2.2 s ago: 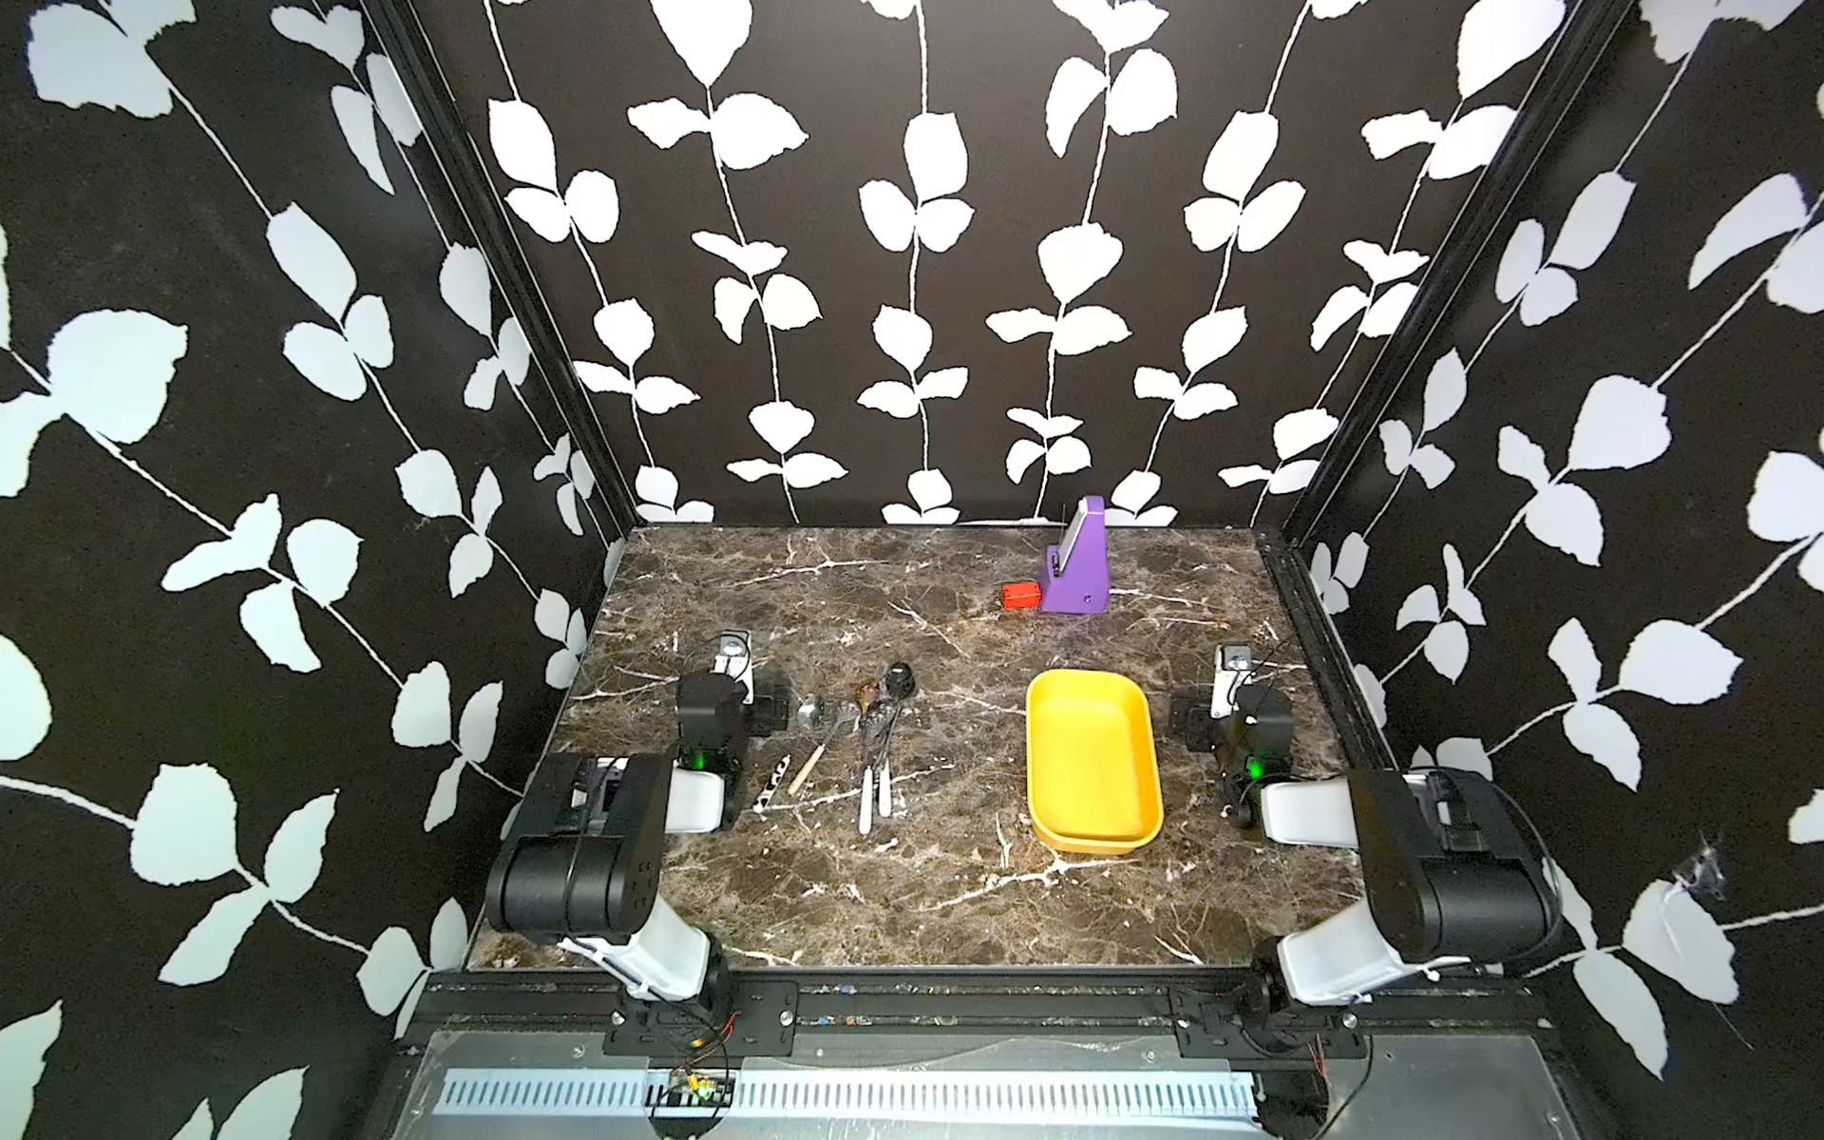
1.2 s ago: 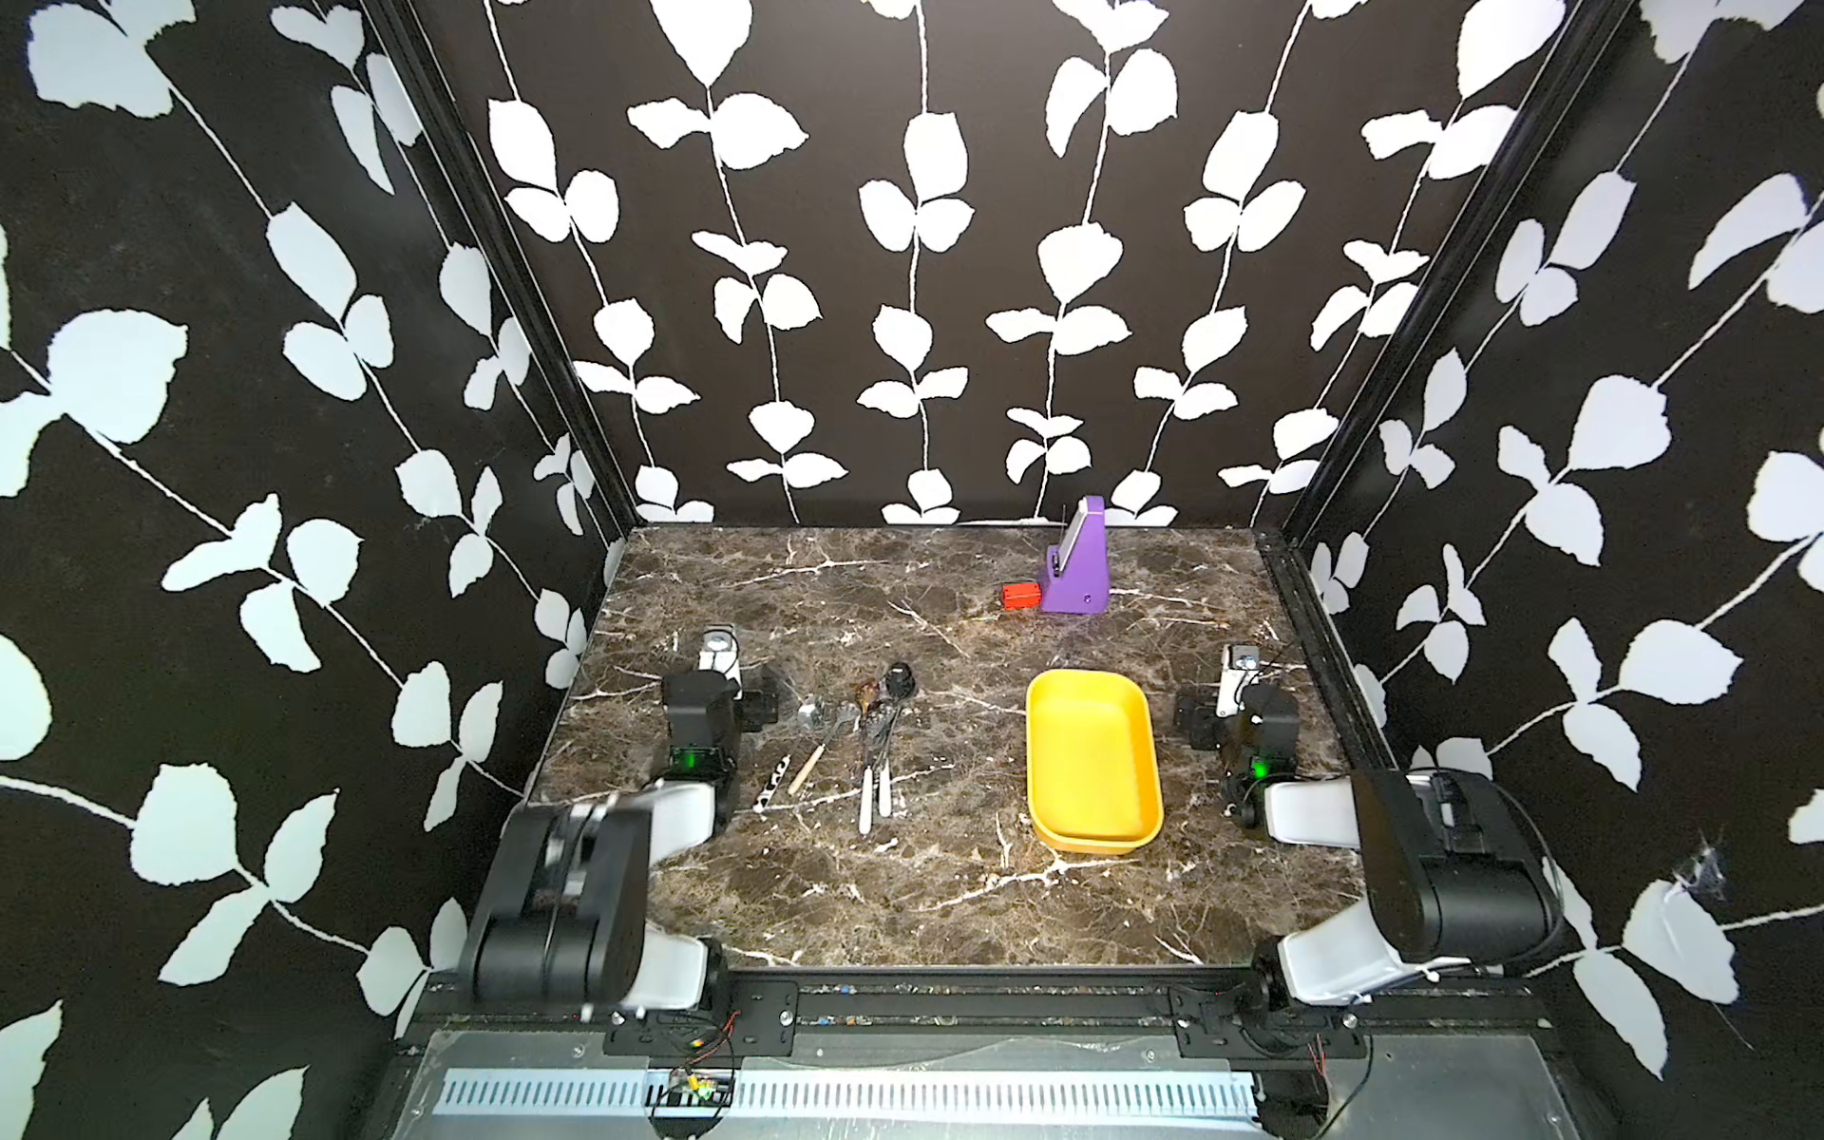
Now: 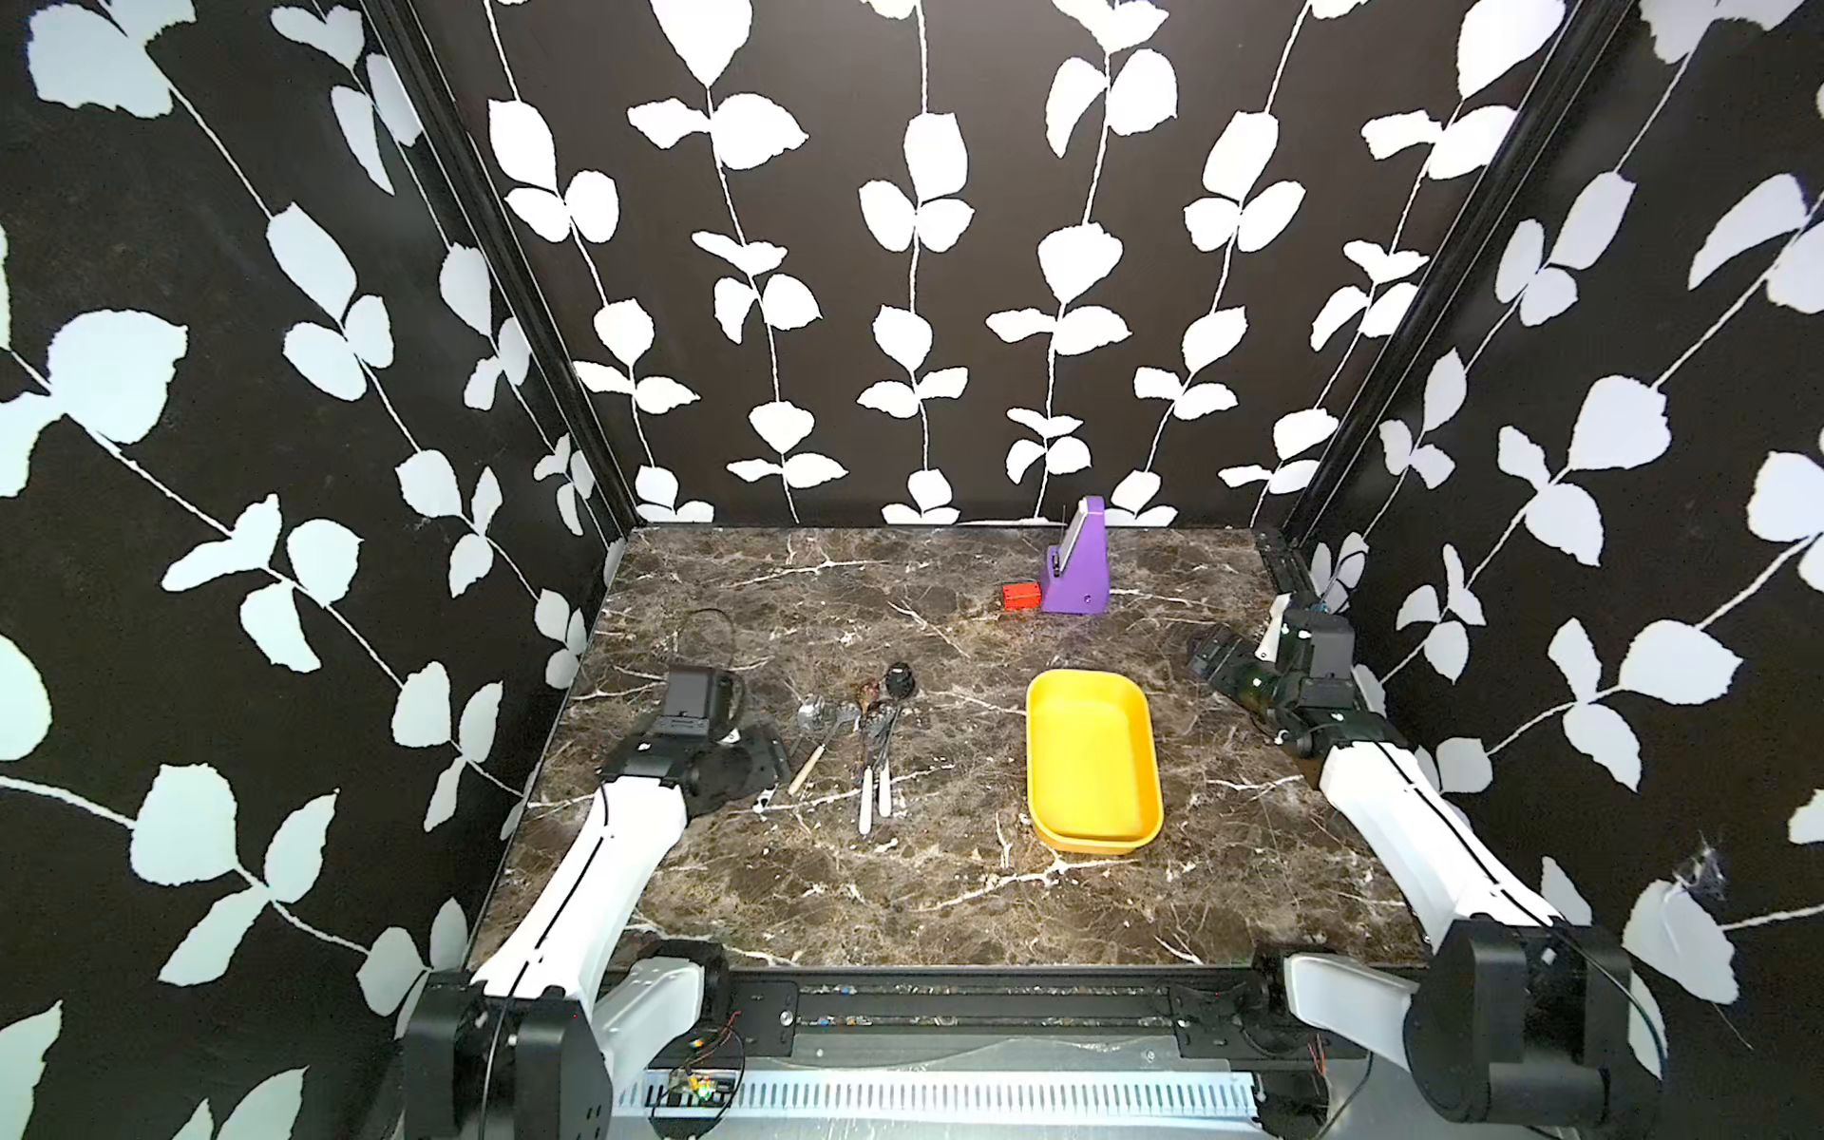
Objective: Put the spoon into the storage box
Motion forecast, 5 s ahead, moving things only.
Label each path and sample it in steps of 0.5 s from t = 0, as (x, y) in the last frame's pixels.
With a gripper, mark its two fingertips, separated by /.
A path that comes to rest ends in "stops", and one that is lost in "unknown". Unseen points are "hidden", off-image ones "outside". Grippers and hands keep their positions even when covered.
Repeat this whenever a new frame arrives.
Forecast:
spoon with black-and-white patterned handle: (787, 758) (787, 758) (787, 758) (788, 758) (790, 758) (792, 758) (801, 744) (887, 688) (1049, 699) (1085, 728) (1101, 747)
robot's left gripper: (737, 782)/(789, 759) (744, 801)/(791, 785) (752, 797)/(791, 786) (757, 798)/(793, 789) (764, 784)/(793, 778) (774, 782)/(784, 780) (769, 766)/(778, 764) (901, 677)/(911, 677) (1055, 715)/(1065, 717) (1088, 753)/(1098, 754) (1100, 771)/(1109, 771)

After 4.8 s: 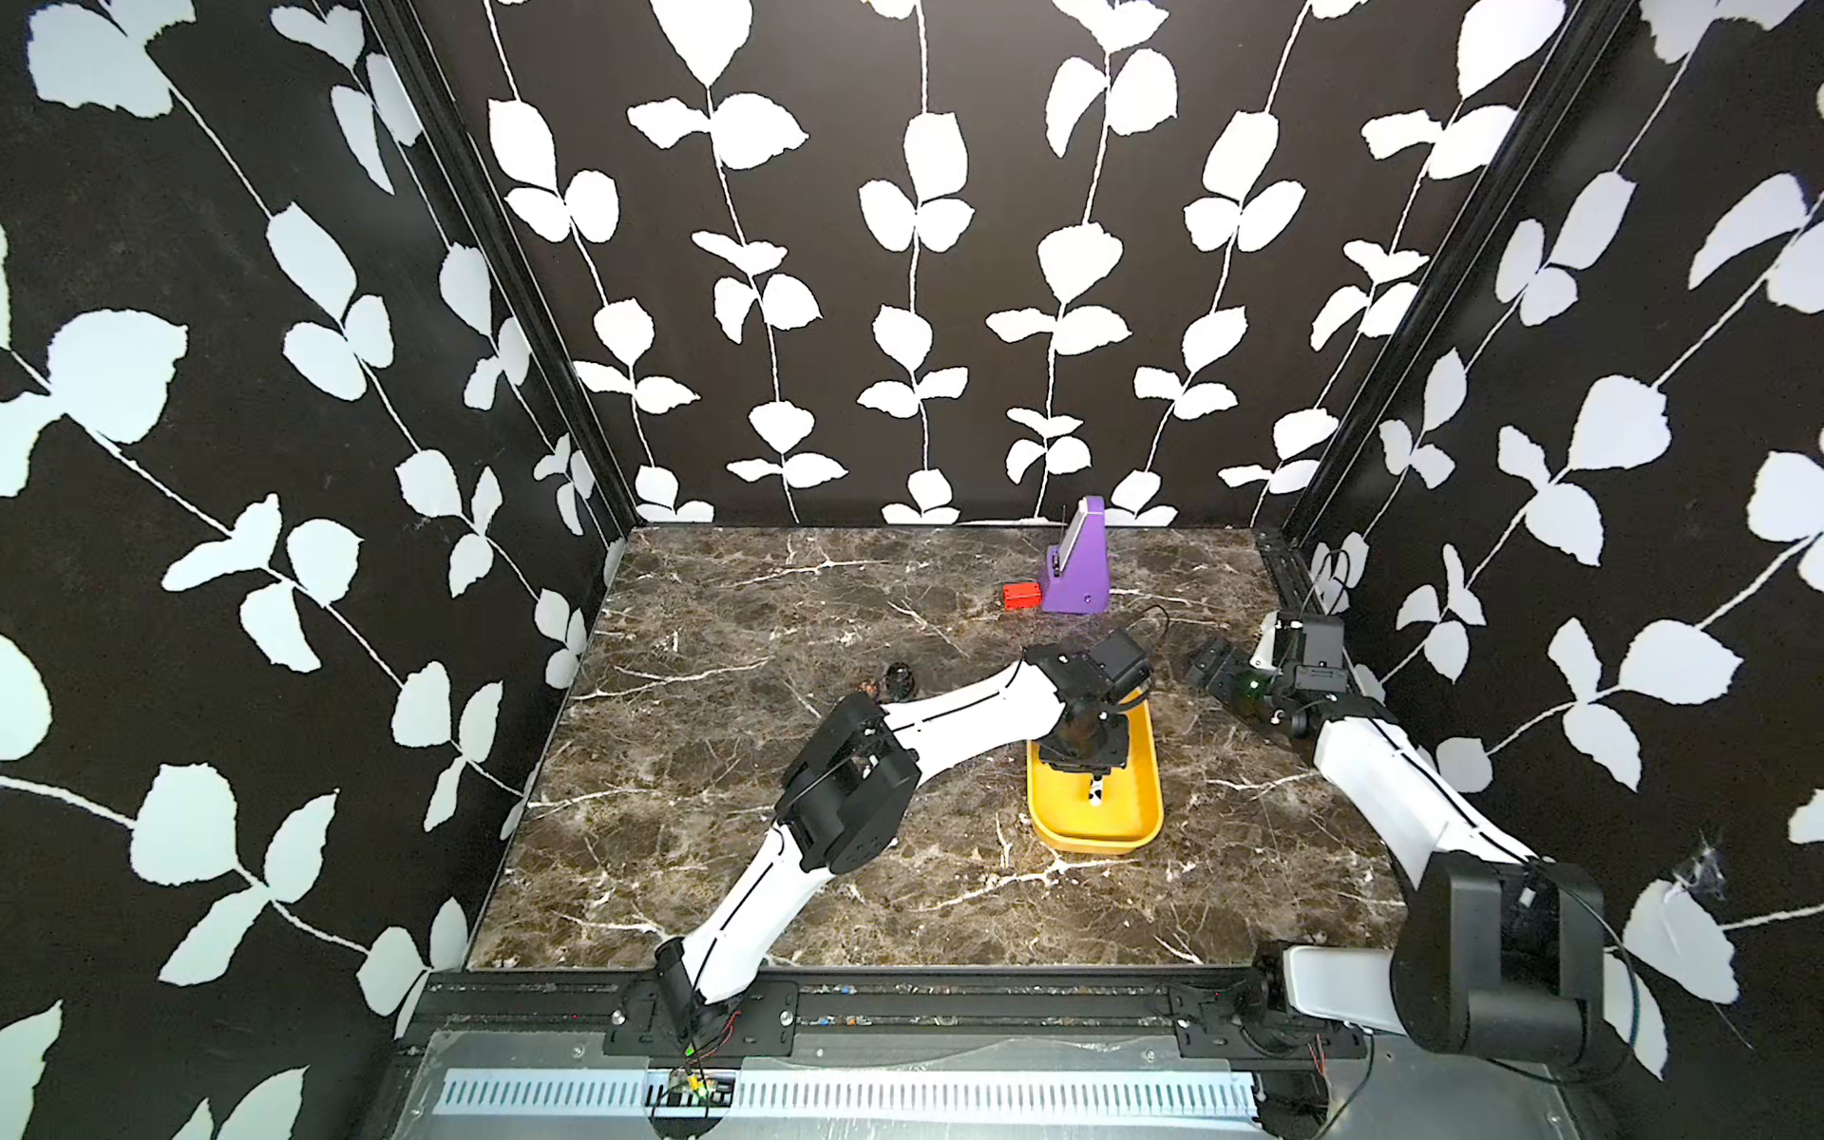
spoon with light wooden handle: hidden (821, 750) (821, 750) (821, 750) (821, 750) (821, 750) (821, 750) (821, 750) (821, 750) (841, 747) (858, 747)
robot's left gripper: (1095, 766)/(1105, 767) (1106, 777)/(1115, 777) (1111, 781)/(1121, 781) (1108, 777)/(1127, 777) (967, 639)/(1003, 637) (711, 660)/(753, 643) (686, 720)/(732, 701) (696, 739)/(740, 719) stops
robot's right gripper: (1187, 660)/(1231, 693) (1186, 661)/(1229, 695) (1183, 664)/(1225, 697) (1182, 665)/(1224, 698) (1149, 631)/(1188, 657) (934, 677)/(973, 681) (827, 734)/(863, 728) (811, 752)/(844, 744) (813, 757)/(841, 749) (835, 757)/(849, 751) (855, 756)/(859, 754)

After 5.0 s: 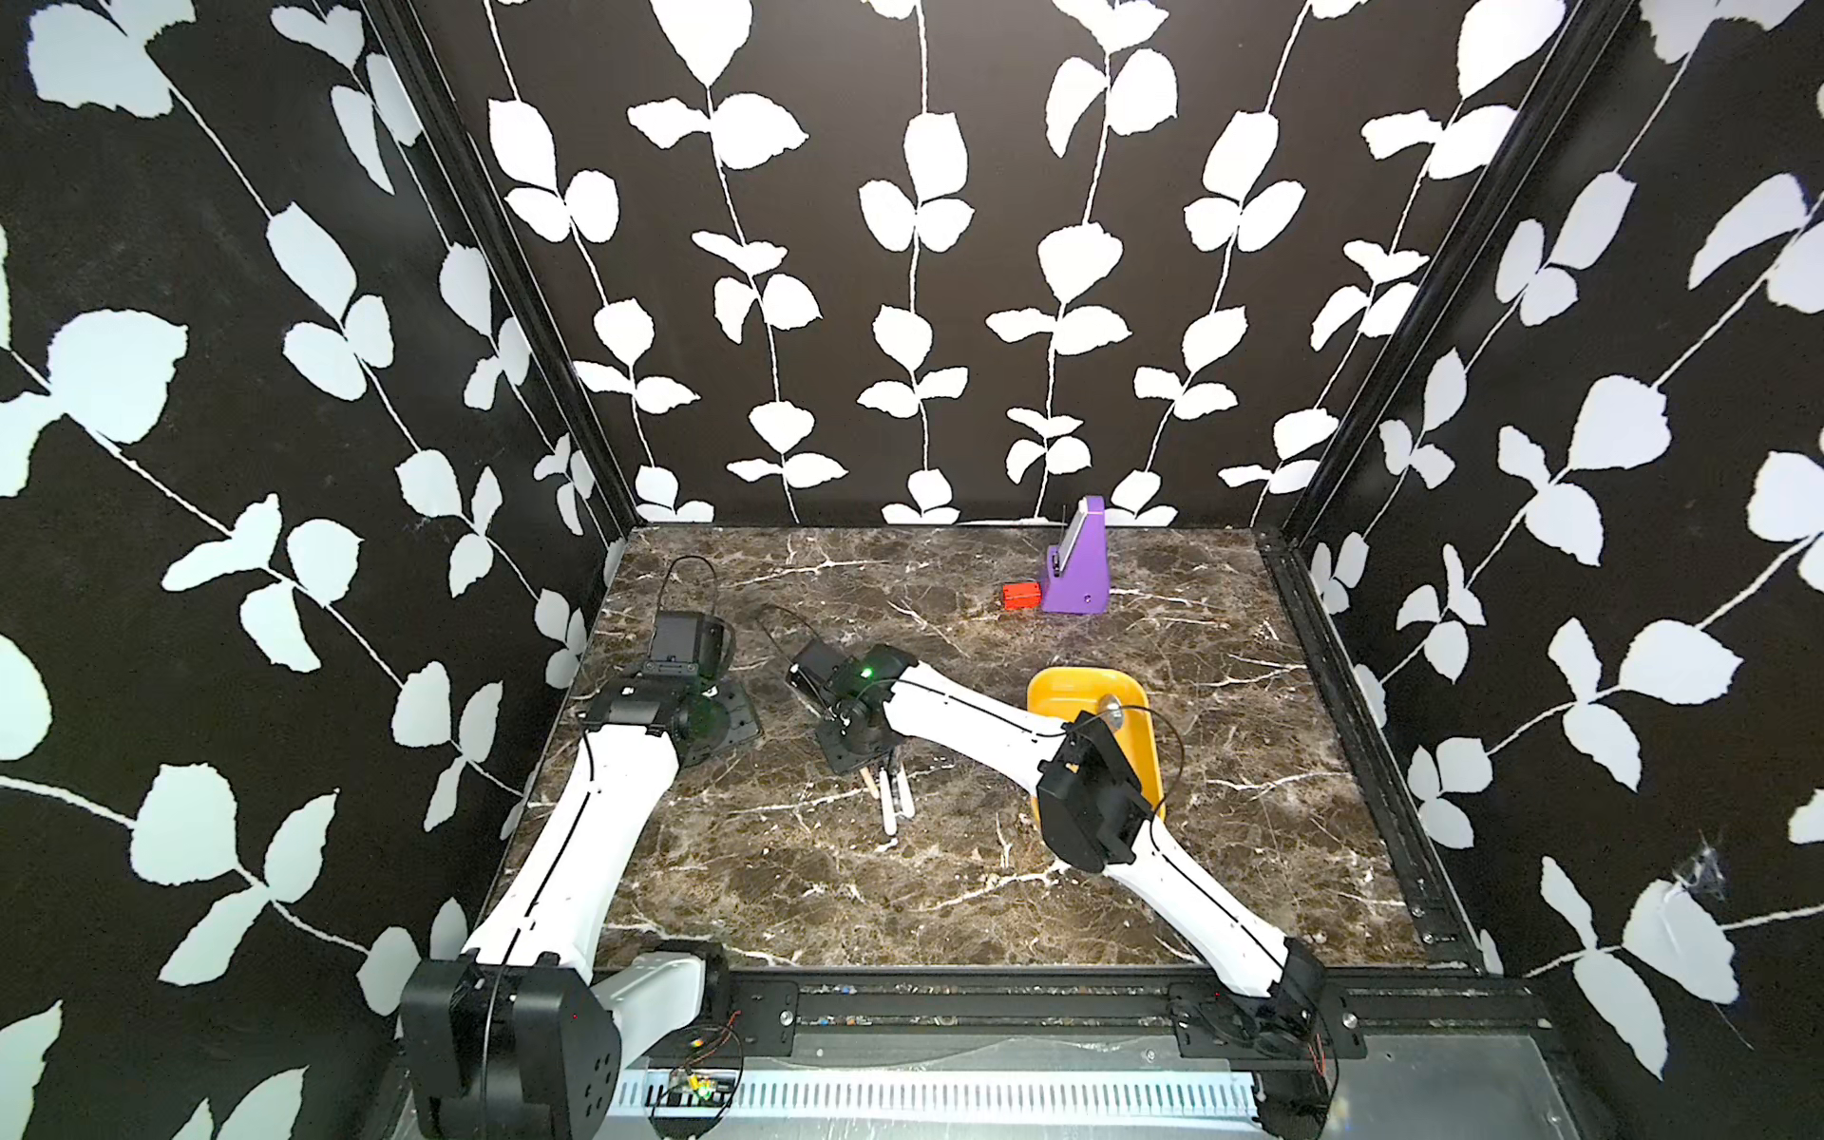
spoon with light wooden handle: (858, 747) (863, 681) (989, 655) (992, 698) (980, 695) (972, 701) (935, 664) (912, 660) (904, 664) (899, 662) (948, 685)
robot's left gripper: (702, 739)/(746, 720) (726, 716)/(768, 696) (835, 626)/(869, 614) (919, 613)/(947, 594) (926, 644)/(946, 627) (942, 643)/(945, 639) (914, 633)/(915, 631) (883, 613)/(884, 611) (880, 614)/(881, 612) (878, 619)/(879, 617) (841, 635)/(877, 590)
robot's right gripper: (855, 756)/(859, 754) (856, 679)/(859, 679) (984, 655)/(987, 654) (989, 700)/(991, 699) (978, 702)/(981, 700) (968, 710)/(970, 708) (958, 690)/(997, 654) (935, 692)/(970, 659) (916, 701)/(945, 673) (911, 679)/(917, 673) (943, 661)/(946, 660)

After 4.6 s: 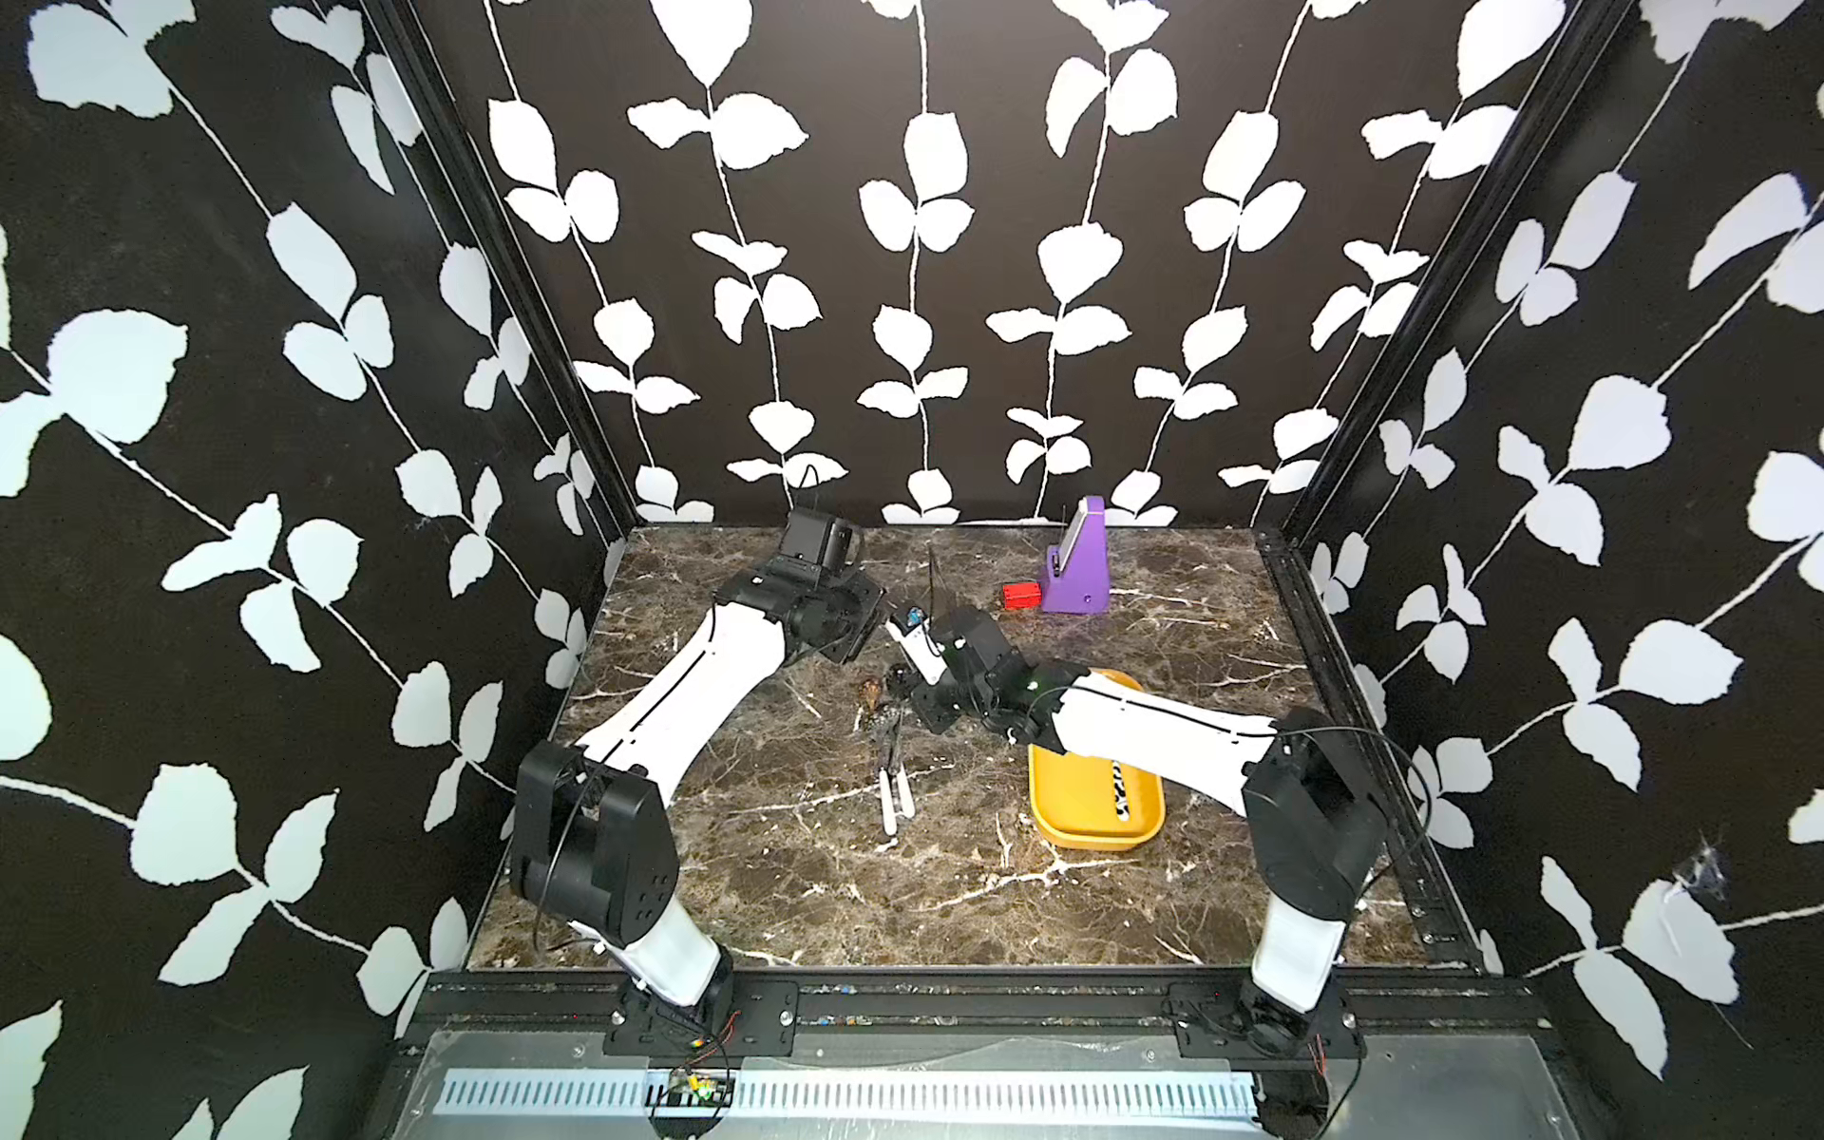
spoon with light wooden handle: (898, 661) (961, 691) (1024, 720) (1077, 745) (1087, 754) stops
robot's left gripper: (878, 620)/(879, 617) (813, 634)/(852, 590) (806, 640)/(844, 613) (818, 648)/(854, 625) (818, 654)/(854, 632) stops
robot's right gripper: (913, 679)/(914, 678) (966, 646)/(968, 645) (1060, 723)/(1063, 723) (1070, 761)/(1073, 762) (1080, 769)/(1083, 770) (1084, 767)/(1092, 770) (1085, 767)/(1095, 770) (1091, 747)/(1119, 748) (1081, 750)/(1101, 748) (1083, 740)/(1089, 740) (1076, 735)/(1078, 734)

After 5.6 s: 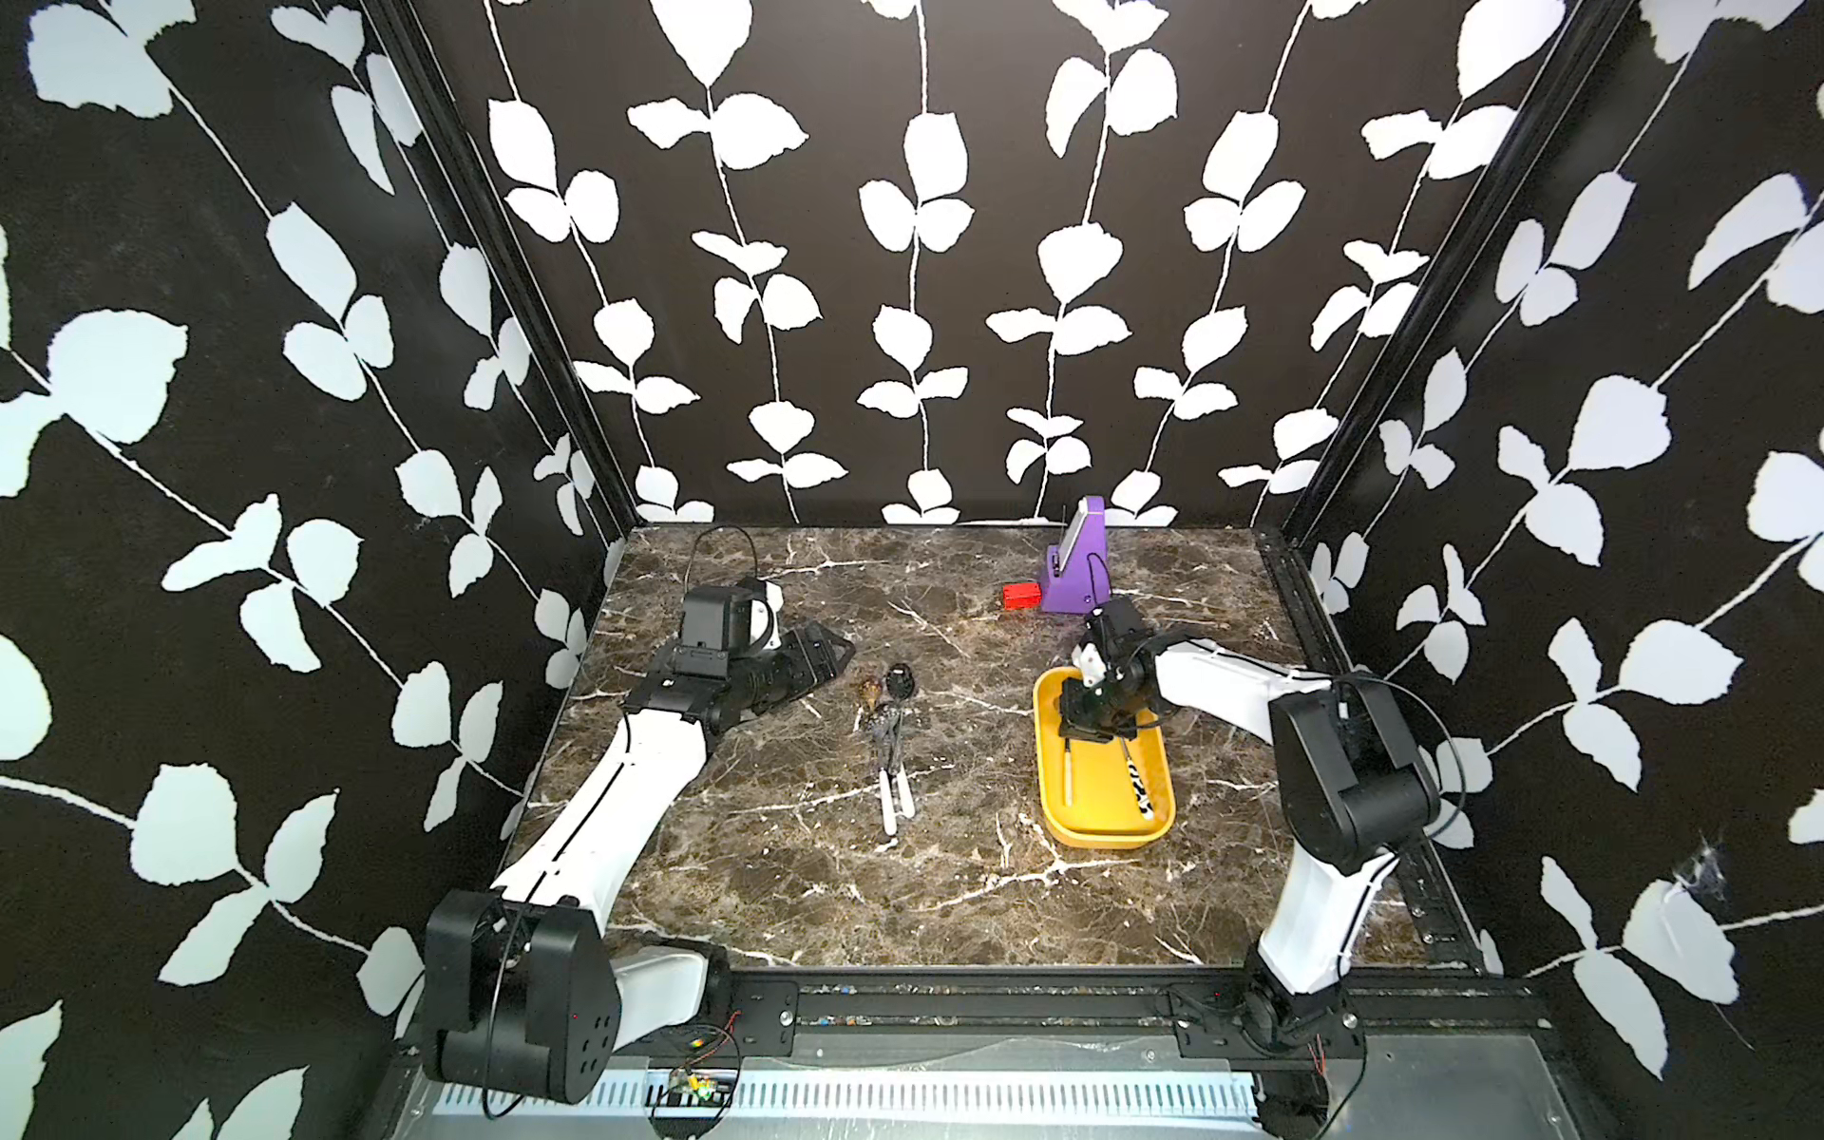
spoon with light wooden handle: (1069, 752) (1075, 752) (1075, 752) (1072, 752) (1070, 752) (1072, 752) (1076, 752) (1083, 751) (1093, 748) (1105, 745) (1121, 741)
robot's right gripper: (1060, 733)/(1065, 734) (1069, 732)/(1088, 734) (1057, 716)/(1086, 711) (1055, 724)/(1081, 717) (1066, 719)/(1070, 717) (1068, 718)/(1074, 718) (1075, 723)/(1097, 723) (1071, 763)/(1090, 762) (1081, 768)/(1085, 768) (1109, 761)/(1112, 761) (1122, 755)/(1126, 755)

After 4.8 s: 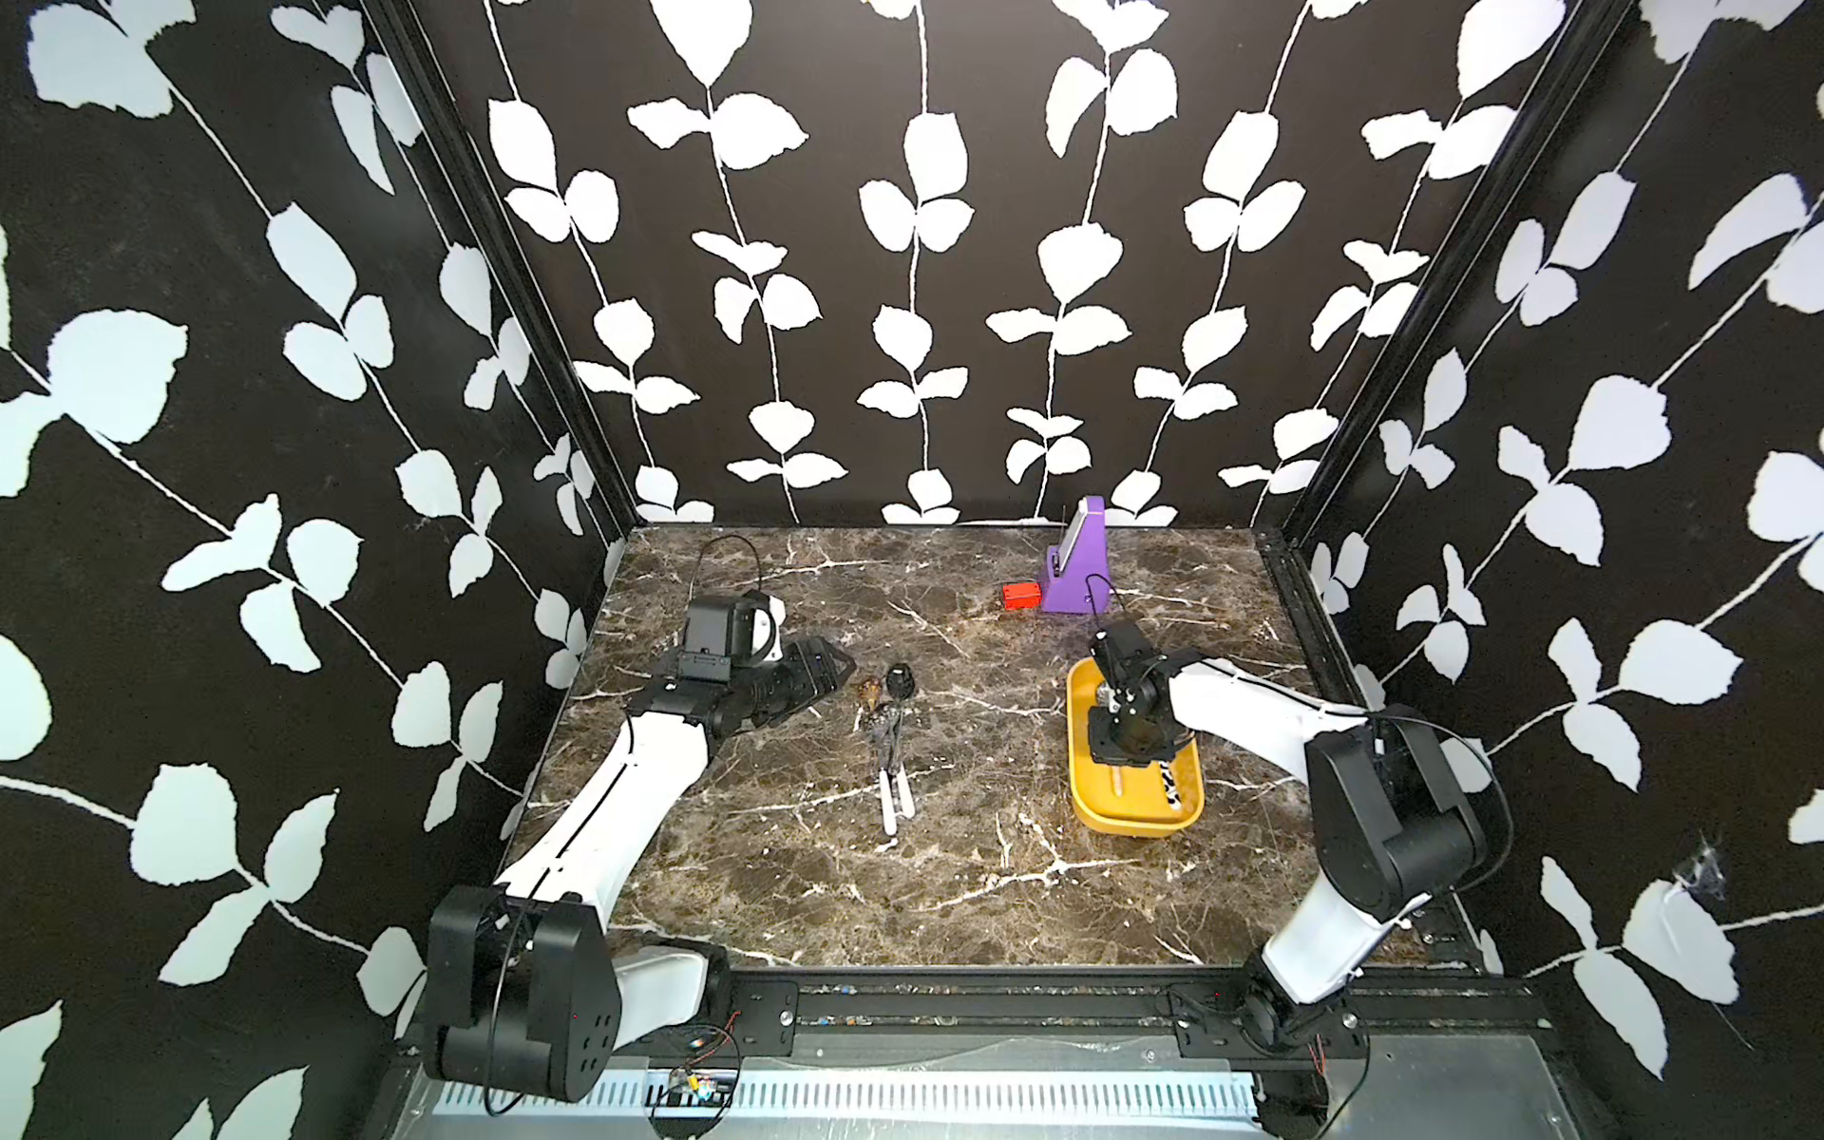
long spoon with white handle: (884, 772) (884, 772) (884, 772) (884, 772) (883, 772) (881, 772) (892, 724) (915, 593) (958, 601) stops
robot's left gripper: (816, 689)/(854, 665) (815, 693)/(853, 670) (842, 730)/(885, 719) (870, 775)/(906, 773) (866, 788)/(894, 788) (874, 791)/(887, 791) (884, 754)/(893, 754) (919, 615)/(927, 617) (962, 625)/(966, 629) (969, 639)/(973, 645) (970, 650)/(973, 655)
robot's right gripper: (1113, 757)/(1117, 758) (1131, 756)/(1135, 756) (1127, 757)/(1151, 759) (1127, 728)/(1151, 730) (1125, 729)/(1149, 731) (1118, 730)/(1142, 733) (1102, 699)/(1126, 701) (1005, 677)/(1027, 661) (965, 712)/(976, 679) (951, 706)/(958, 681) (949, 693)/(950, 685)

